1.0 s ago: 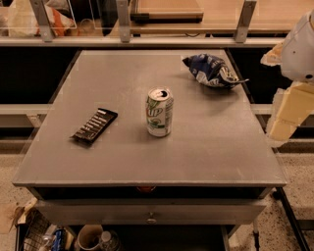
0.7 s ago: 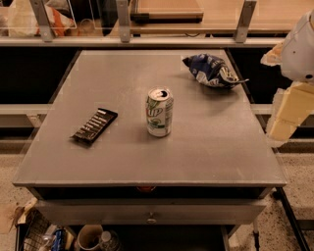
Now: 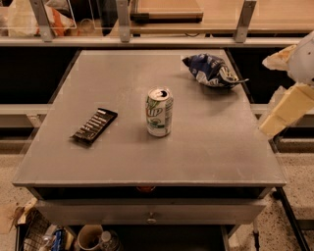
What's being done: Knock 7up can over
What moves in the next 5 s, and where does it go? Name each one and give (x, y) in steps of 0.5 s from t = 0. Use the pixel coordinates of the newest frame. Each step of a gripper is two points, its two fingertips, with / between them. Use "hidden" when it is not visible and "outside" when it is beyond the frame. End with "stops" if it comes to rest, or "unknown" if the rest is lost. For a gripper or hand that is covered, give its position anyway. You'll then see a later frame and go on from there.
white and green 7up can: (159, 112) (159, 112) (159, 112) (159, 112) (159, 112) (159, 112) (159, 112) (159, 112) (159, 112) (156, 110) (156, 97)
robot gripper: (260, 136)/(264, 63) (242, 135)/(253, 66) (224, 134)/(242, 70) (222, 134)/(241, 70) (207, 139)/(226, 76) (186, 144)/(206, 84) (167, 144)/(190, 89) (150, 142)/(175, 94) (139, 139)/(161, 97) (141, 123)/(155, 96) (145, 112)/(156, 81)

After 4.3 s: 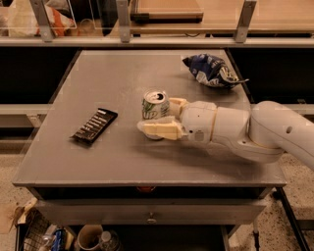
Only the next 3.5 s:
white and green 7up can: (156, 115) (156, 102) (156, 89) (158, 81) (161, 85) (165, 93) (169, 106) (170, 115)
robot gripper: (139, 126)/(155, 101) (143, 115)/(155, 86) (147, 104)/(156, 71) (153, 98)/(156, 63) (160, 103)/(154, 71) (169, 111)/(155, 81) (175, 122)/(157, 95) (179, 129)/(158, 103)

